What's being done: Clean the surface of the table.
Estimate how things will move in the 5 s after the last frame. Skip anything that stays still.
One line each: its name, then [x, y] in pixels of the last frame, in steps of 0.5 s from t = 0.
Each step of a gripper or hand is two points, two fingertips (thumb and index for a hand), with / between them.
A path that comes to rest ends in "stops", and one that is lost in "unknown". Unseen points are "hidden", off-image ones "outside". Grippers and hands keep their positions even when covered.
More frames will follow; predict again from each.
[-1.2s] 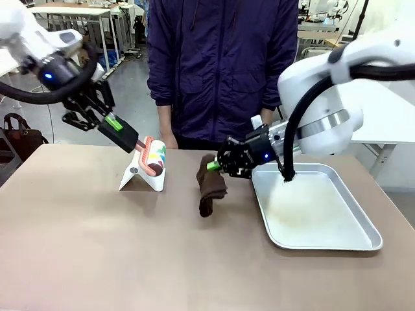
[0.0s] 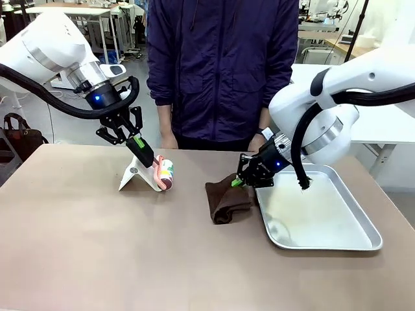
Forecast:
hand on the left: [178, 153]/[173, 161] [178, 153]/[173, 161] [178, 153]/[173, 161] [178, 153]/[173, 161] [178, 152]/[174, 160] [179, 151]/[175, 159] [181, 150]/[176, 158] [183, 149]/[178, 156] [183, 148]/[179, 154] [180, 148]/[175, 154] [179, 148]/[175, 155]
robot's left gripper: [143, 149]/[137, 152] [142, 149]/[137, 152] [141, 151]/[135, 153] [141, 151]/[135, 154] [143, 152]/[136, 155] [142, 151]/[136, 154] [140, 149]/[134, 152] [145, 143]/[124, 154] [139, 147]/[121, 156] [138, 138]/[112, 150] [117, 133]/[95, 153]
robot's right gripper: [235, 188]/[233, 186] [236, 188]/[233, 186] [236, 188]/[233, 186] [236, 188]/[233, 187] [236, 188]/[233, 187] [236, 189]/[233, 187] [236, 189]/[233, 187] [241, 192]/[229, 182] [247, 194]/[227, 178] [253, 190]/[232, 174] [279, 177]/[259, 160]

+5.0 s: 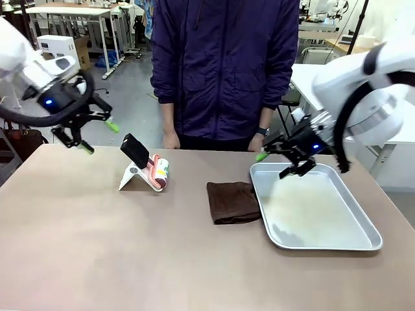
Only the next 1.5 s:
robot's left gripper: [117, 133]/[95, 153] [67, 145]/[62, 175] [27, 133]/[40, 165] [28, 136]/[39, 168]
robot's right gripper: [279, 177]/[259, 160] [332, 170]/[321, 139] [362, 184]/[363, 149] [358, 182]/[358, 147]

